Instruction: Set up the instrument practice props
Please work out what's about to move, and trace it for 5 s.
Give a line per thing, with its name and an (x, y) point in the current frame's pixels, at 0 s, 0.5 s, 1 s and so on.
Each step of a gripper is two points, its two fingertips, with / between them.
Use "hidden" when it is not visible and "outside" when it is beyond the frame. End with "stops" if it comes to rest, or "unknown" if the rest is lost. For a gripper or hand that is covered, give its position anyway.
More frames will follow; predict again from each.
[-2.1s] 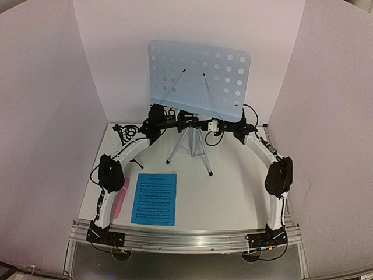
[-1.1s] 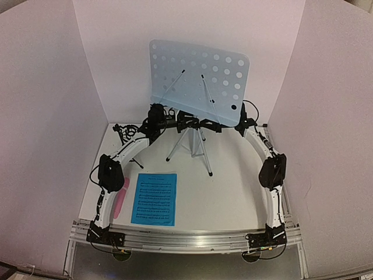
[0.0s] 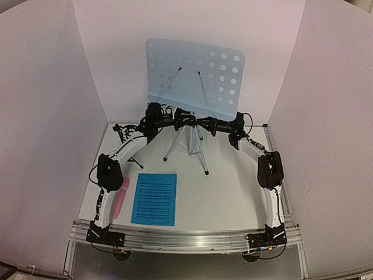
left gripper: (194, 116)/(194, 121) (194, 116)/(195, 121) (196, 116)/(196, 121) (195, 115)/(197, 120) (194, 114)/(198, 118) (193, 114)/(198, 119) (190, 117)/(198, 125) (184, 119)/(194, 129) (171, 132)/(181, 141) (149, 165)/(155, 175) (137, 196)/(138, 207)
right gripper: (196, 120)/(196, 123) (197, 118)/(197, 125) (201, 117)/(201, 128) (209, 117)/(209, 129) (211, 119)/(212, 130) (212, 118)/(213, 130) (213, 117)/(214, 129) (216, 118)/(220, 128) (205, 138)/(214, 146) (183, 174)/(194, 178) (169, 192)/(178, 195)

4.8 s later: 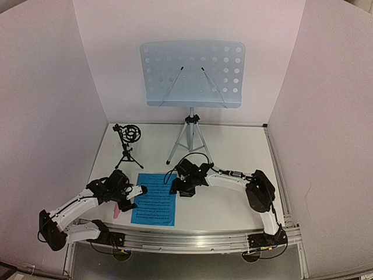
blue music sheet with title: (154, 199) (154, 199) (154, 199) (153, 199) (153, 198) (154, 197) (156, 194) (160, 189) (164, 184) (159, 153) (151, 140)
left gripper: (137, 195)/(138, 206) (137, 199)/(138, 209) (138, 202)/(138, 212) (139, 204)/(138, 213) (140, 203)/(139, 213) (141, 203)/(140, 212) (140, 196)/(141, 206) (138, 184)/(142, 195) (136, 172)/(144, 183) (136, 163)/(144, 174) (142, 156)/(144, 158)
right gripper: (170, 192)/(180, 195) (166, 192)/(176, 195) (165, 191)/(175, 194) (163, 190)/(173, 194) (164, 189)/(172, 193) (165, 188)/(171, 191) (165, 186)/(169, 188) (164, 182)/(166, 184) (163, 178)/(164, 179) (169, 152)/(170, 154) (172, 144)/(172, 146)

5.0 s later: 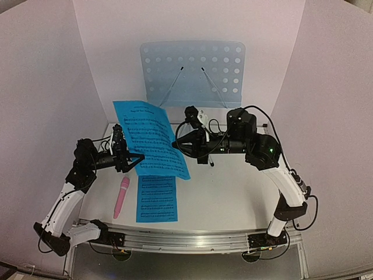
blue music sheet with title: (151, 139) (150, 144) (150, 146) (145, 148) (142, 144) (132, 119) (116, 105) (97, 113) (102, 112) (107, 112) (110, 110)
left gripper: (142, 155)/(145, 157) (137, 152)/(139, 154) (134, 150)/(135, 153) (133, 144)/(134, 146) (124, 129)/(125, 131) (106, 104)/(107, 107) (91, 96)/(92, 98) (78, 107)/(80, 110) (85, 108)/(86, 110) (91, 108)/(92, 110) (95, 107)/(96, 109)
right gripper: (172, 143)/(173, 145) (172, 140)/(173, 142) (182, 137)/(183, 139) (193, 133)/(190, 139) (191, 130)/(183, 139) (188, 127)/(179, 135) (183, 111)/(175, 116) (176, 92)/(170, 91) (175, 90)/(169, 90) (174, 89)/(169, 89) (173, 88)/(168, 88)

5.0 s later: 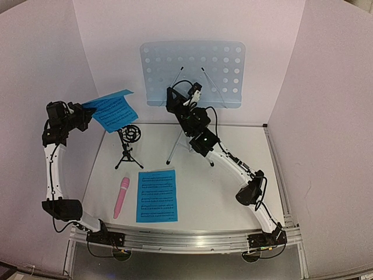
blue music sheet with title: (110, 111) (107, 101) (101, 85) (123, 72) (138, 71) (148, 79) (155, 85) (163, 87) (165, 86) stops
left gripper: (95, 108)/(96, 110) (91, 99)/(92, 100) (82, 88)/(83, 90) (98, 70)/(100, 72) (113, 66)/(114, 68) (126, 71)/(127, 74) (137, 77)/(139, 79) (145, 82)/(146, 84) (148, 81)/(149, 83) (151, 78)/(152, 79) (153, 78)/(154, 79)
right gripper: (173, 88)/(168, 88) (171, 87)/(168, 87) (169, 87)/(166, 87) (166, 88)/(164, 89) (166, 91)/(164, 92) stops

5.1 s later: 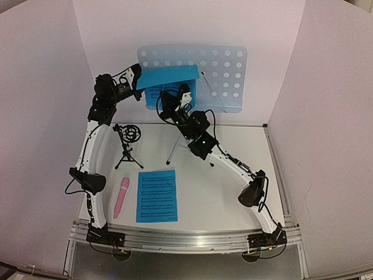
blue music sheet with title: (168, 86) (168, 86) (169, 76) (169, 71) stops
left gripper: (154, 78)/(155, 79) (154, 78)/(155, 79) (155, 76)/(156, 78) (152, 73)/(154, 76) (142, 64)/(148, 70) (131, 56)/(142, 65) (118, 79)/(131, 92) (117, 165)/(124, 178) (129, 193)/(129, 206) (138, 197)/(137, 208) (142, 199)/(140, 209)
right gripper: (163, 91)/(161, 92) (163, 91)/(161, 92) (162, 92)/(160, 93) (162, 93)/(159, 94) (163, 94)/(158, 97) (165, 97)/(157, 101) (176, 116)/(163, 123) (166, 170)/(174, 179) (171, 180)/(181, 183) (173, 170)/(182, 174) (171, 167)/(179, 171)

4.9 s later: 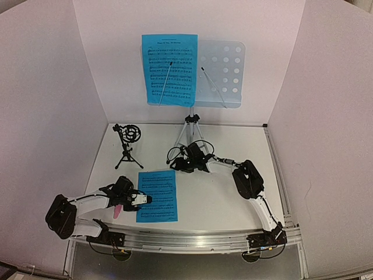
blue music sheet without title: (157, 197) (158, 196) (160, 190) (166, 161) (159, 156) (154, 151) (165, 137) (171, 122) (170, 93) (165, 82) (167, 78)
left gripper: (142, 199)/(140, 209) (143, 197)/(142, 208) (143, 190)/(144, 201) (136, 163)/(145, 174) (137, 154)/(142, 160) (139, 145)/(140, 148) (149, 130)/(150, 133) (156, 114)/(157, 116) (153, 90)/(153, 92) (151, 82)/(152, 85) (153, 79)/(154, 81)
right gripper: (170, 166)/(179, 170) (172, 170)/(177, 173) (173, 169)/(175, 171) (167, 149)/(167, 151) (170, 138)/(171, 140) (174, 128)/(174, 130) (198, 102)/(189, 105) (220, 83)/(203, 86) (223, 82)/(208, 84) (219, 82)/(205, 85) (217, 86)/(206, 89)

